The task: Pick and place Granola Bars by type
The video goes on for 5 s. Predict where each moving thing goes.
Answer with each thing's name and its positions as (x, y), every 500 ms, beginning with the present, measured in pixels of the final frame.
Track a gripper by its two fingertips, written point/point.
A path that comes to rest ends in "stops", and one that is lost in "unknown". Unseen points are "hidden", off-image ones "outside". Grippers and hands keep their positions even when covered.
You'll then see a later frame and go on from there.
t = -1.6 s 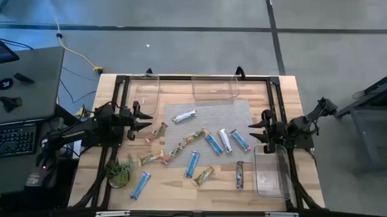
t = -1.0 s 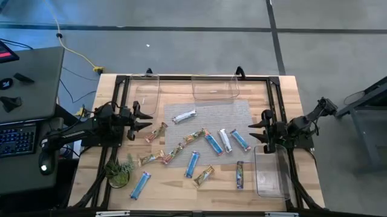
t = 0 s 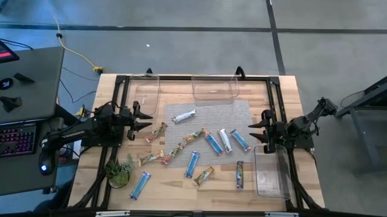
robot's left gripper: (153, 119)/(152, 124) (153, 119)/(152, 124) (153, 119)/(152, 124) (153, 119)/(152, 124) (153, 119)/(152, 124) (153, 119)/(152, 124) (153, 119)/(152, 124) (153, 117)/(152, 122) (154, 119)/(153, 123) (147, 111)/(145, 116) (145, 103)/(146, 108)

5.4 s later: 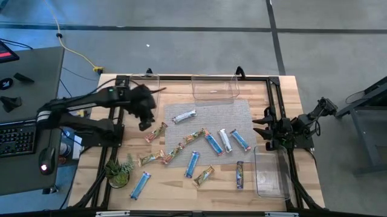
robot's left gripper: (154, 118)/(155, 122) (154, 133)/(156, 137) (155, 130)/(157, 135) (153, 132)/(155, 137) (147, 133)/(151, 140) (150, 132)/(155, 139) (149, 134)/(154, 140) (151, 137)/(154, 140) (146, 116)/(148, 119) (134, 95)/(137, 98) (147, 90)/(149, 92)

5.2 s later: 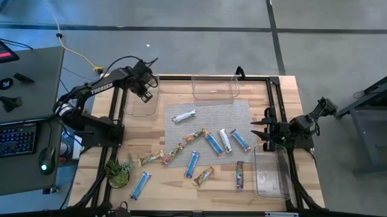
robot's left gripper: (141, 89)/(143, 91) (139, 92)/(140, 95) (139, 90)/(141, 95) (146, 77)/(150, 83) (152, 68)/(154, 75) (157, 85)/(157, 92) (159, 89)/(159, 97) stops
robot's right gripper: (251, 130)/(251, 124) (251, 130)/(251, 124) (251, 130)/(251, 124) (253, 130)/(253, 124) (254, 124)/(255, 118) (254, 116)/(256, 110) (240, 122)/(243, 116) (231, 127)/(233, 122) (233, 135)/(236, 131) (237, 140)/(241, 134) (235, 140)/(240, 133)

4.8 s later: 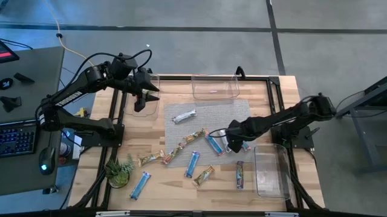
blue granola bar: (241, 140) (240, 141) (231, 135) (223, 129) (192, 105) (175, 98) (152, 97) (149, 96) (149, 96) (146, 98) (143, 99)
robot's left gripper: (159, 91)/(159, 99) (159, 91)/(159, 99) (159, 91)/(159, 99) (159, 91)/(159, 99) (155, 99)/(156, 105) (148, 85)/(152, 91) (127, 61)/(134, 67) (126, 65)/(133, 71) (127, 66)/(134, 71) (125, 68)/(132, 74) (127, 71)/(133, 77)
robot's right gripper: (235, 139)/(240, 132) (235, 142)/(240, 136) (235, 140)/(236, 138) (212, 128)/(213, 126) (185, 102)/(186, 100) (167, 95)/(169, 93) (141, 93)/(142, 91) (147, 96)/(148, 94) (147, 95)/(149, 90) (143, 96)/(144, 89) (169, 111)/(168, 104)

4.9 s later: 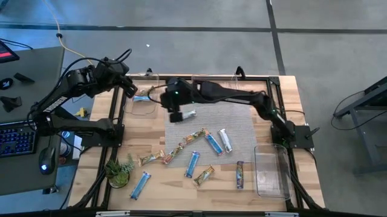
green and red granola bar: (174, 153) (174, 153) (174, 153) (174, 153) (174, 153) (173, 151) (170, 141) (161, 112) (155, 96) (146, 100) (147, 103)
robot's right gripper: (163, 107)/(163, 99) (182, 132)/(180, 126) (173, 158)/(170, 152) (177, 155)/(174, 150) (182, 152)/(180, 147) (179, 150)/(178, 147) (174, 146)/(174, 146) (159, 105)/(159, 105) (158, 92)/(158, 92) (150, 99)/(150, 99) (153, 100)/(153, 98)

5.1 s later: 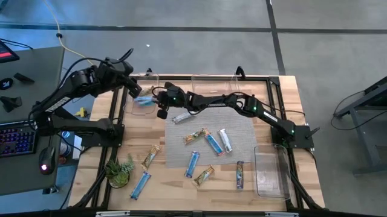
blue granola bar: (213, 143) (213, 143) (213, 143) (213, 143) (213, 143) (214, 142) (215, 141) (213, 139) (192, 115) (170, 106) (148, 102)
robot's left gripper: (133, 71)/(139, 77) (135, 79)/(141, 85) (157, 108)/(157, 115) (191, 124)/(190, 131) (212, 140)/(207, 146) (214, 138)/(209, 144) (212, 135)/(209, 140) (209, 136)/(207, 139) (188, 112)/(188, 117) (146, 89)/(148, 93) (134, 101)/(135, 104)
robot's right gripper: (152, 100)/(153, 97) (152, 96)/(153, 92) (182, 89)/(183, 83) (213, 90)/(216, 86) (216, 92)/(217, 88) (215, 95)/(217, 91) (215, 96)/(217, 92) (215, 96)/(217, 92) (216, 96)/(217, 92) (216, 99)/(217, 95) (212, 108)/(213, 104)

